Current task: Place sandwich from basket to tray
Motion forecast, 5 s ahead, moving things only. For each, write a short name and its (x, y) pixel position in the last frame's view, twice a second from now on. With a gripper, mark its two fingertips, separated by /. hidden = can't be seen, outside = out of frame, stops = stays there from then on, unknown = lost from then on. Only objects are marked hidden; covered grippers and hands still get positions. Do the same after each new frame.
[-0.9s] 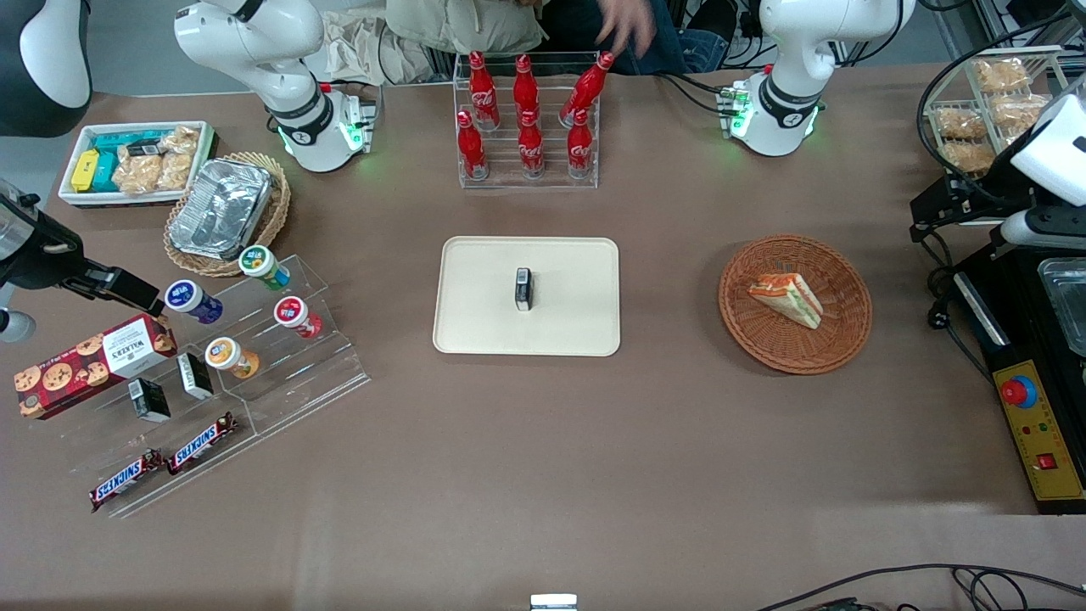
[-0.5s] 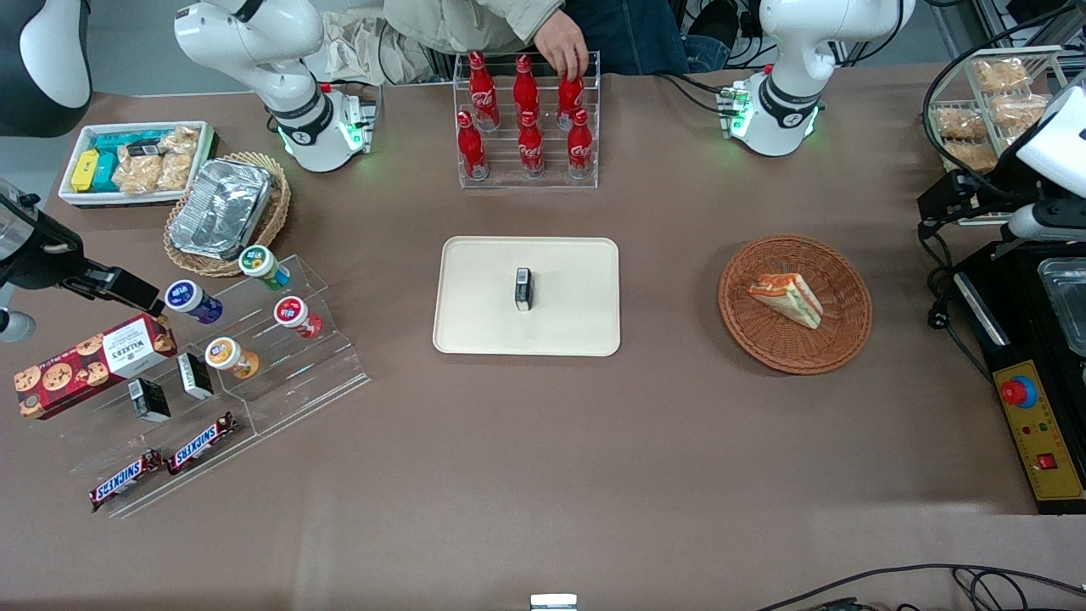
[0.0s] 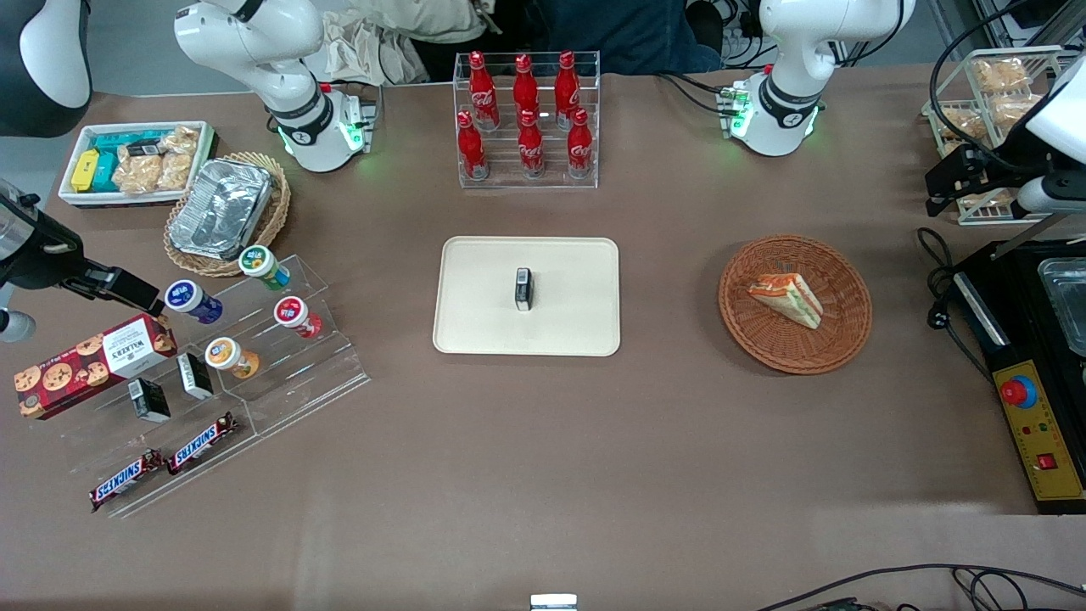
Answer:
wrapped triangular sandwich: (787, 299) (787, 299) (787, 299) (787, 299) (787, 299) (787, 299) (787, 299) (787, 299) (787, 299) (789, 297) (806, 285)
gripper: (929, 210)/(1004, 213) (910, 194)/(979, 192) (865, 220)/(917, 208) (846, 248)/(884, 224) (816, 283)/(843, 252) (799, 299)/(820, 265) (793, 305)/(813, 271) (782, 305)/(802, 272) (780, 304)/(799, 272) (784, 300)/(793, 283) (804, 283)/(810, 271)

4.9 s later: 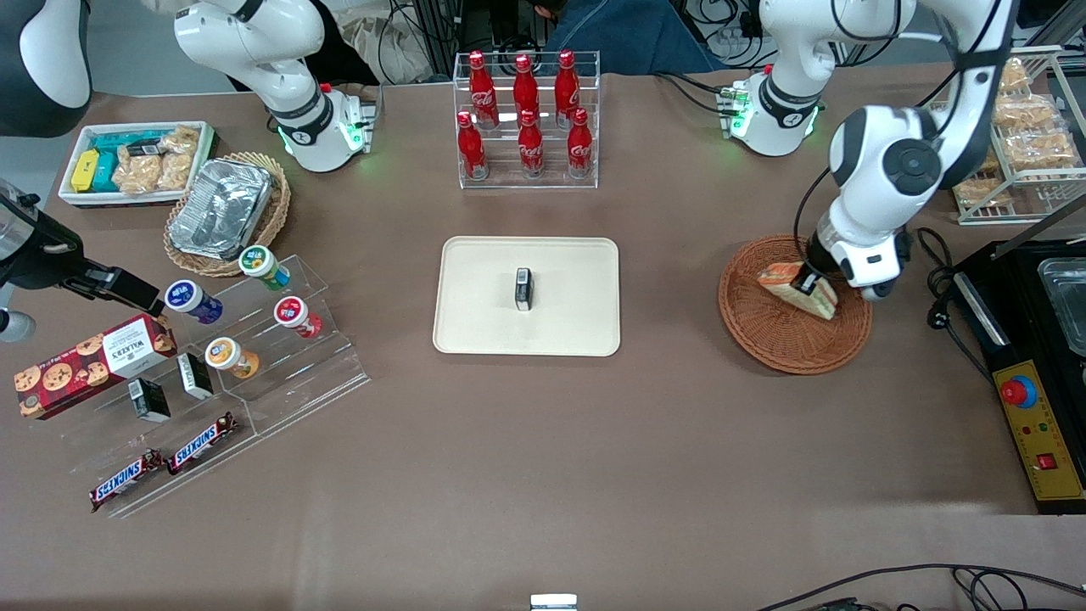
wrapped triangular sandwich: (799, 289) (843, 266) (860, 246) (791, 243) (690, 250) (622, 273) (608, 285) (603, 294) stops
gripper: (798, 287)/(804, 275) (843, 264)/(852, 250) (866, 235)/(880, 222) (777, 212)/(796, 208) (675, 212)/(691, 212) (606, 235)/(621, 237) (590, 267)/(603, 268) (586, 276)/(601, 277) (582, 276)/(622, 279) (645, 270)/(698, 265) (756, 282)/(818, 272)

